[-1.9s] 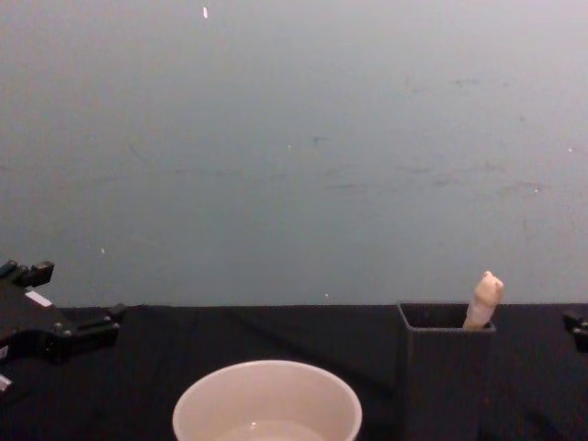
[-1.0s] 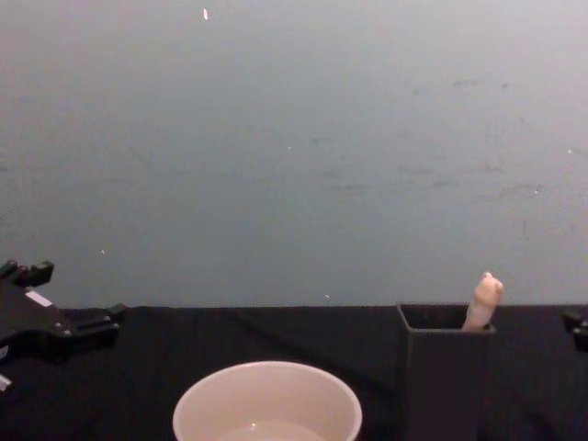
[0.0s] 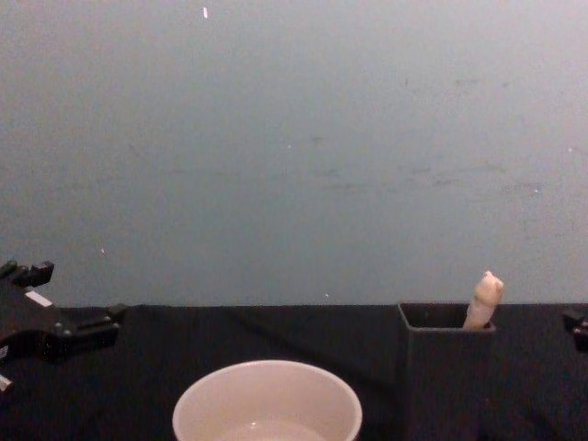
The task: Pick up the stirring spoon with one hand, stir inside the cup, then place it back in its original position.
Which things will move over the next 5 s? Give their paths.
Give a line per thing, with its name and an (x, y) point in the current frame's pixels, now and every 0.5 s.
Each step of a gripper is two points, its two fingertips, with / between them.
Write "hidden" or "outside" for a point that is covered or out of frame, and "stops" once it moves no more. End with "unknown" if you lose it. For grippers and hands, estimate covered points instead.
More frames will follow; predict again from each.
metal spoon with beige bear handle: (458, 367) (458, 367) (458, 367) (458, 367) (458, 367) (458, 367) (458, 367) (458, 366) (458, 348) (458, 294) (413, 254)
robot's right gripper: (574, 320)/outside (568, 338)/outside (541, 346)/outside (481, 319)/(551, 304) (441, 304)/(509, 295) (431, 302)/(498, 290) (442, 298)/(489, 290) (460, 297)/(477, 294) (462, 281)/(476, 279) (476, 207)/(489, 205) (492, 111)/(505, 110)

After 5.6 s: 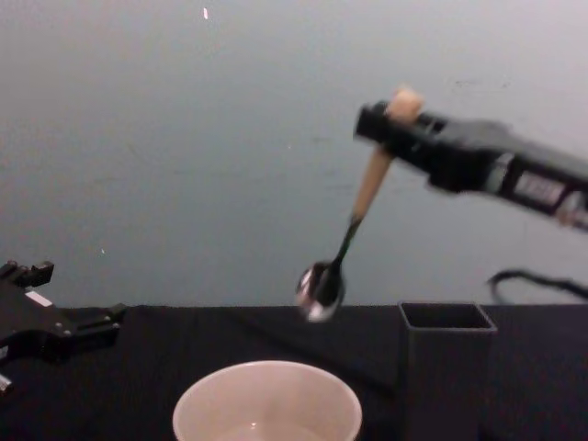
metal spoon with beige bear handle: (359, 208) (301, 315) (278, 356) (268, 367) (296, 373) (282, 401) (254, 383) (280, 366) (312, 367) (278, 406) (255, 385)
robot's right gripper: (361, 127)/(372, 124) (292, 240)/(303, 231) (261, 289)/(273, 278) (251, 304)/(263, 292) (282, 305)/(293, 293) (262, 332)/(273, 317) (236, 317)/(248, 305) (263, 305)/(276, 294) (297, 305)/(309, 293) (261, 337)/(273, 322) (237, 321)/(249, 308)

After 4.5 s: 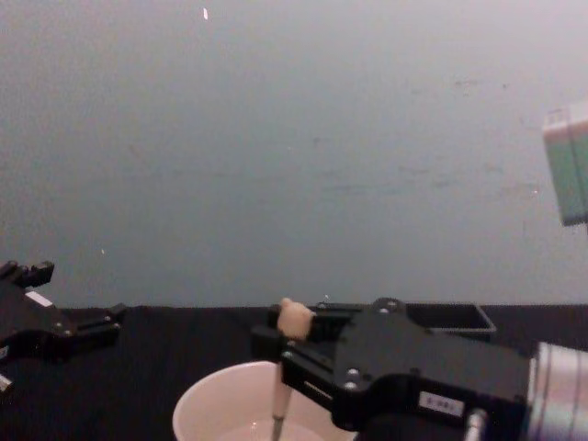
metal spoon with beige bear handle: (278, 406) (255, 385) (273, 370) (295, 367) (310, 382) (271, 383) (274, 372) (306, 366) (305, 401) (260, 416) (263, 376)
robot's right gripper: (261, 337)/(273, 322) (237, 321)/(249, 308) (261, 309)/(274, 298) (285, 306)/(297, 295) (300, 326)/(311, 311) (243, 334)/(255, 319) (264, 306)/(276, 294) (290, 304)/(302, 293) (312, 330)/(323, 317) (250, 350)/(262, 335) (248, 315)/(261, 304)

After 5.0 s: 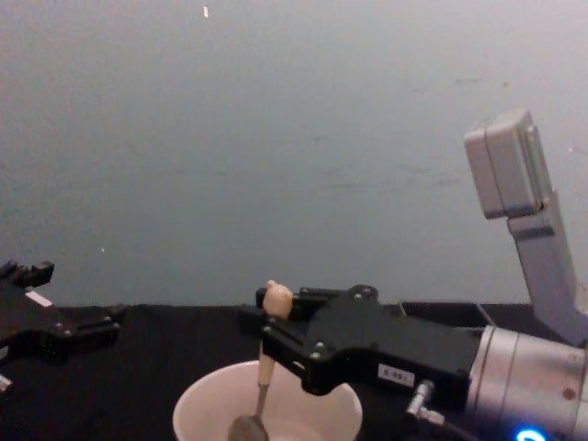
metal spoon with beige bear handle: (263, 376) (278, 365) (282, 361) (301, 311) (358, 214) (439, 177) (470, 200) (466, 232) (456, 274) (448, 313) (451, 337)
robot's right gripper: (248, 315)/(261, 304) (267, 306)/(279, 295) (268, 305)/(281, 294) (287, 261)/(299, 252) (356, 137)/(368, 131) (451, 86)/(463, 82) (482, 136)/(494, 132) (468, 157)/(478, 154) (451, 200)/(461, 198) (445, 242)/(455, 240) (446, 272)/(456, 270)

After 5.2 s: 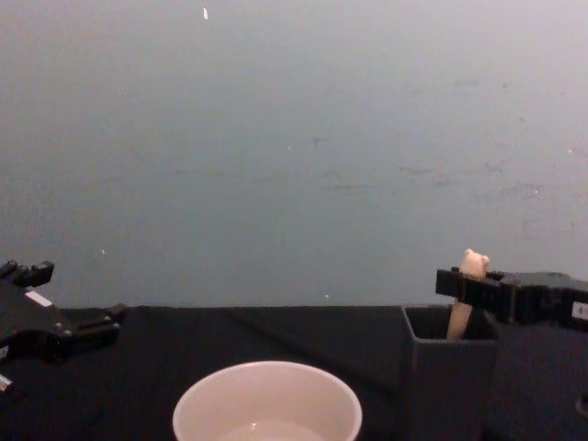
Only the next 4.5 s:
robot's right gripper: (446, 281)/(456, 279) (444, 289)/(455, 286) (442, 288)/(456, 285) (427, 289)/(466, 281) (433, 236)/(485, 228) (496, 235)/(565, 218) (492, 335)/(562, 312) stops

